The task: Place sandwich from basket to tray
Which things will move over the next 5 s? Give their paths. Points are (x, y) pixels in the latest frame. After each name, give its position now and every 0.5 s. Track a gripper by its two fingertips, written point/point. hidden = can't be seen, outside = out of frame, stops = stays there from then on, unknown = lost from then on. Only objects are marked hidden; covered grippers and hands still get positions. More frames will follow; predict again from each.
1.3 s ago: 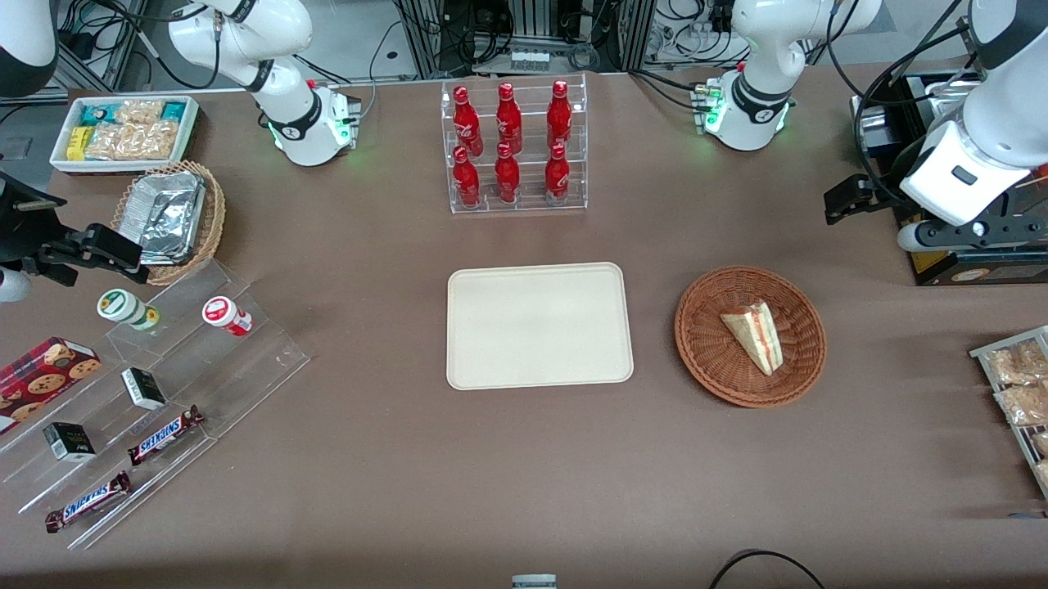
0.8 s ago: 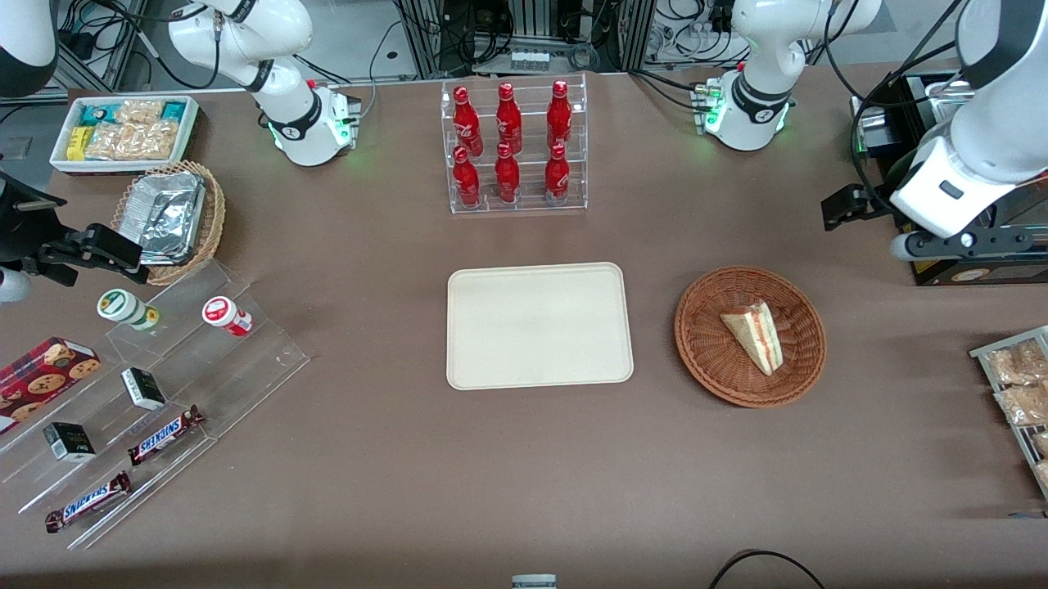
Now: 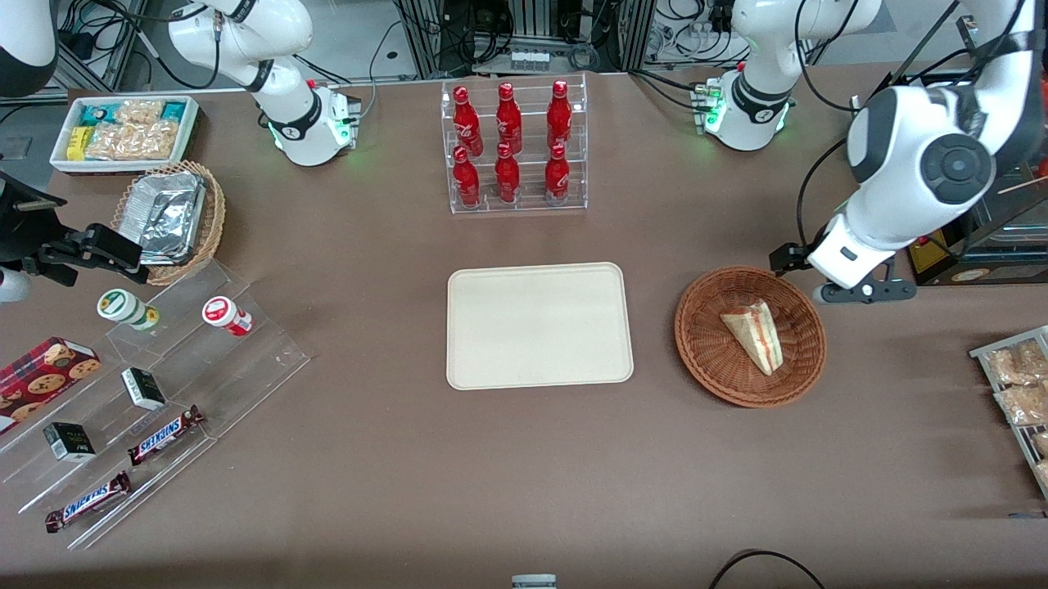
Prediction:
triangular sandwich: (755, 335) (755, 335) (755, 335) (755, 335) (755, 336) (755, 336) (757, 335) (748, 329) (683, 329) (623, 329) (584, 327)
gripper: (780, 271)/(832, 269) (768, 287)/(816, 277) (758, 312)/(794, 287) (740, 321)/(771, 292) (740, 327)/(774, 300) (739, 329)/(769, 304) (753, 322)/(761, 315) (749, 313)/(755, 309) (677, 301)/(683, 299) (614, 305)/(620, 304) (553, 303)/(559, 301)

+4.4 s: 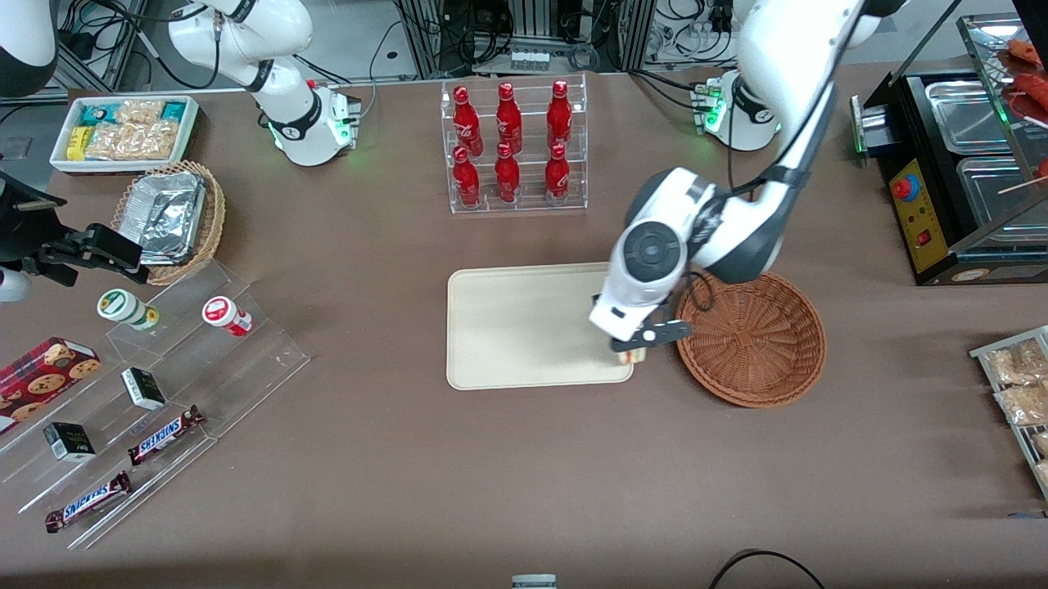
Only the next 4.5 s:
triangular sandwich: (629, 329) (590, 327) (552, 326) (542, 322) stops
gripper: (626, 306)/(633, 304) (558, 304)/(565, 302) (543, 309)/(549, 307) (531, 306)/(547, 300) (524, 312)/(568, 298) (568, 322)/(614, 304) (646, 320)/(696, 307) (713, 289)/(767, 283) (768, 235)/(828, 236) (850, 219)/(916, 215)

